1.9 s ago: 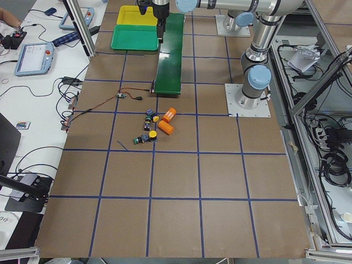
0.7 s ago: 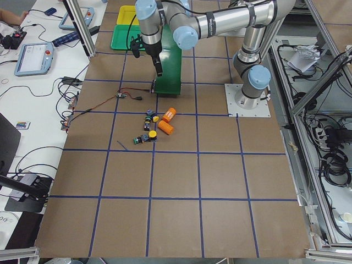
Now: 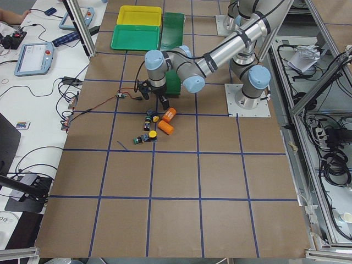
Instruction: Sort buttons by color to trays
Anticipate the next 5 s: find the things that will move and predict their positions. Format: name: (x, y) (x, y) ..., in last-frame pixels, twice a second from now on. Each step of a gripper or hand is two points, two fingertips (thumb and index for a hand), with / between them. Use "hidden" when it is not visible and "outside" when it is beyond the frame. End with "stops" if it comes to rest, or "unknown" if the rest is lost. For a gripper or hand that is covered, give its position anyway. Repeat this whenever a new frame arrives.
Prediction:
orange cylinder with white lettering: (169, 114) (168, 113) (168, 112) (167, 111) (164, 94) (162, 81) (163, 80) (163, 79) hidden hidden (165, 71)
person's hand: (26, 15)/(31, 11) (25, 15)/(30, 12) (25, 16)/(29, 13) (25, 16)/(29, 14) (24, 18)/(27, 16) (24, 19)/(26, 17) stops
robot's left gripper: (165, 108)/(158, 96) (173, 119)/(163, 110) (174, 121)/(165, 114) (171, 114)/(164, 110) (165, 95)/(158, 92) (169, 81)/(162, 80) (169, 82)/(158, 79) (167, 85)/(156, 78) (164, 114)/(158, 102) (165, 129)/(166, 115) (166, 132)/(170, 119)

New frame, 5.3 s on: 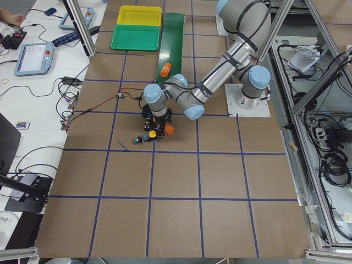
orange cylinder with white lettering: (166, 69) (166, 68) (166, 66) hidden hidden hidden hidden (168, 56) (169, 55) stops
plain orange cylinder: (166, 128) (166, 125) (166, 120) (166, 99) (166, 80) (168, 79) (169, 77) (170, 75) (170, 74) (170, 72) (169, 70)
person's hand: (22, 19)/(25, 15) (21, 21)/(24, 18) (20, 24)/(23, 21) stops
robot's left gripper: (164, 135)/(170, 122) (161, 136)/(167, 127) (163, 127)/(167, 120) (161, 95)/(167, 91) (162, 81)/(169, 79) (162, 82)/(170, 80) (158, 77)/(171, 75) (151, 80)/(164, 74) (154, 96)/(160, 85) (152, 118)/(154, 105) (155, 134)/(154, 120)

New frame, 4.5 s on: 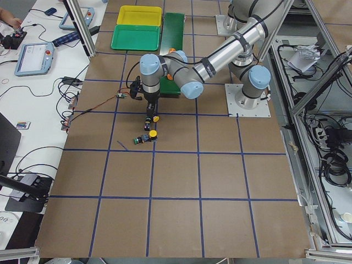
orange cylinder with white lettering: (169, 54) (169, 52) (170, 51) (170, 49) (170, 48) (170, 46) hidden hidden hidden hidden (172, 38)
plain orange cylinder: (170, 72) (169, 70) (170, 68) (170, 66) (170, 65) (170, 63) (171, 61) (171, 59) (171, 58) hidden hidden
yellow push button: (153, 135) (153, 135) (153, 135) (153, 135) (154, 130) (157, 117) (159, 103) (162, 89) (165, 75) (167, 71) (167, 70)
robot's left gripper: (151, 119)/(154, 105) (155, 135)/(154, 120) (153, 141)/(150, 127) (154, 142)/(151, 128) (155, 139)/(153, 132) (156, 127)/(155, 122) (164, 95)/(163, 90) (168, 77)/(169, 72) (168, 74)/(168, 69) (167, 72)/(168, 66) (169, 73)/(169, 64)
robot's right gripper: outside outside outside (172, 1)/outside (174, 14)/(174, 6) (169, 22)/(169, 14) (168, 22)/(169, 15) (168, 21)/(168, 13) (167, 21)/(167, 14) (170, 25)/(166, 18) (171, 26)/(164, 20)

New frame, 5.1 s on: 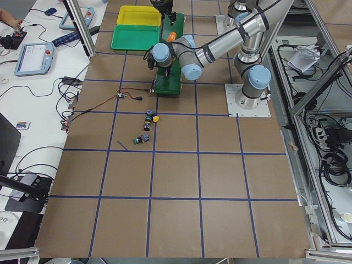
orange cylinder with white lettering: (172, 38) hidden hidden hidden (172, 32) (172, 30) (172, 29) (172, 27) (172, 26) (173, 24) (173, 23)
plain orange cylinder: hidden hidden (171, 51) (171, 49) (171, 47) (171, 45) (172, 44) (172, 42) (172, 40) hidden hidden
yellow push button: (167, 70) (168, 66) (168, 62) (169, 60) (169, 58) (169, 56) (169, 55) (169, 52) (169, 51) hidden hidden
green push button: (141, 139) (141, 139) (141, 139) (141, 139) (141, 139) (141, 139) (143, 133) (145, 121) (147, 108) (155, 79) (161, 75)
person's hand: (20, 24)/(23, 21) (20, 24)/(23, 21) (20, 24)/(23, 22) (20, 25)/(22, 22) (19, 25)/(22, 23) (20, 26)/(19, 27) stops
robot's left gripper: (169, 73)/(169, 64) (167, 77)/(168, 63) (153, 89)/(154, 75) (136, 121)/(136, 106) (134, 139)/(131, 125) (141, 146)/(137, 133) (146, 145)/(142, 134) (144, 140)/(143, 133) (151, 113)/(148, 107) (158, 84)/(155, 79) (164, 79)/(164, 74)
robot's right gripper: (171, 26)/(163, 20) (176, 23)/(166, 18) (179, 22)/(169, 19) stops

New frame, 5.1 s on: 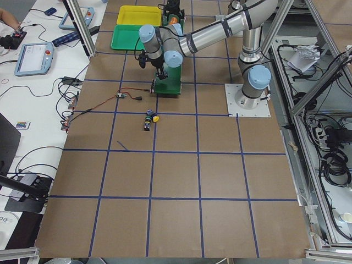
orange cylinder with white lettering: (173, 23) (173, 21) (173, 20) (173, 20) (173, 19) (173, 18) (173, 17) (173, 16) (173, 15) (173, 14) (175, 13)
plain orange cylinder: hidden hidden hidden hidden (173, 31) (173, 30) (173, 29) (173, 27) (173, 26) stops
yellow push button: hidden hidden hidden hidden (171, 41) (171, 39) (171, 38) (171, 37) (171, 35) stops
green push button: (162, 74) (165, 76) hidden hidden hidden hidden hidden (166, 63) (166, 62) (167, 61) hidden
robot's left gripper: (165, 79)/(165, 74) (167, 79)/(167, 72) (152, 84)/(153, 72) (143, 110)/(149, 96) (146, 113)/(155, 102) (146, 116)/(156, 106) (145, 115)/(156, 105) (144, 115)/(155, 106) (144, 115)/(155, 106) (145, 114)/(155, 107) (148, 114)/(154, 110)

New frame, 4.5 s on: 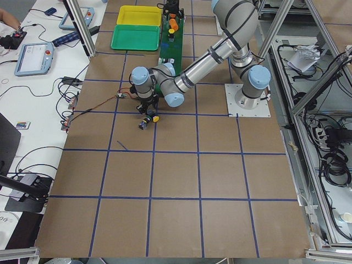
orange cylinder with white lettering: (173, 14) (175, 13) (178, 11) (180, 10) stops
plain orange cylinder: (173, 24) (173, 23) (174, 22) (174, 21) (174, 20) (174, 19) (174, 18) (174, 17) (174, 16) stops
yellow push button: (171, 34) (171, 32) (171, 31) (172, 30) hidden hidden hidden hidden (173, 22) (173, 21) (170, 17)
green push button: (167, 61) hidden hidden hidden hidden hidden hidden hidden (168, 49) (168, 47) (169, 46)
yellow push button: (152, 116) (153, 113) (153, 110) (153, 107) (161, 88) (167, 70) hidden hidden hidden hidden hidden
robot's left gripper: (145, 114)/(155, 107) (148, 114)/(153, 110) (147, 113)/(152, 109) (147, 105)/(151, 100) (154, 79)/(155, 74) (162, 73)/(162, 68) (161, 76)/(161, 69) (150, 86)/(148, 74) (141, 101)/(138, 88) (134, 105)/(132, 93) (129, 114)/(128, 102)

